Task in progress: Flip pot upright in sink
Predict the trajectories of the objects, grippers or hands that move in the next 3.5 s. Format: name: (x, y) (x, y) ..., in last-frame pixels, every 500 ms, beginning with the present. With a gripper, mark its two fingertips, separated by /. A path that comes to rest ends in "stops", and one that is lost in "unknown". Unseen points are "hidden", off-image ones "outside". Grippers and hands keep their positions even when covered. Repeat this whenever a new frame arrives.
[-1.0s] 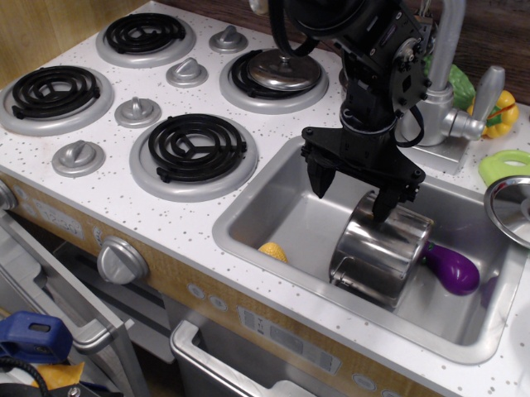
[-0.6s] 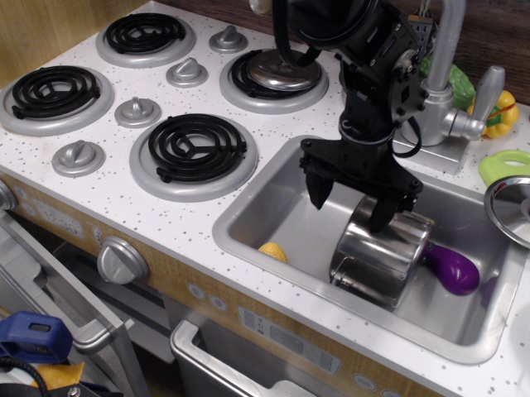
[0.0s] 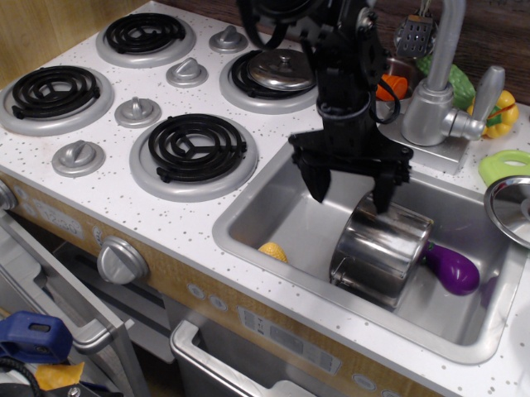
stainless steel pot: (381, 251) (381, 251) (381, 251) (381, 251) (381, 251) (374, 251) (367, 251) (333, 232)
black robot gripper: (320, 203)/(380, 213) (320, 208)/(378, 207) (321, 213)/(375, 202) (337, 226)/(389, 214) (356, 236)/(410, 222) (374, 237)/(412, 233) (393, 239)/(415, 243) (370, 238)/(383, 243)

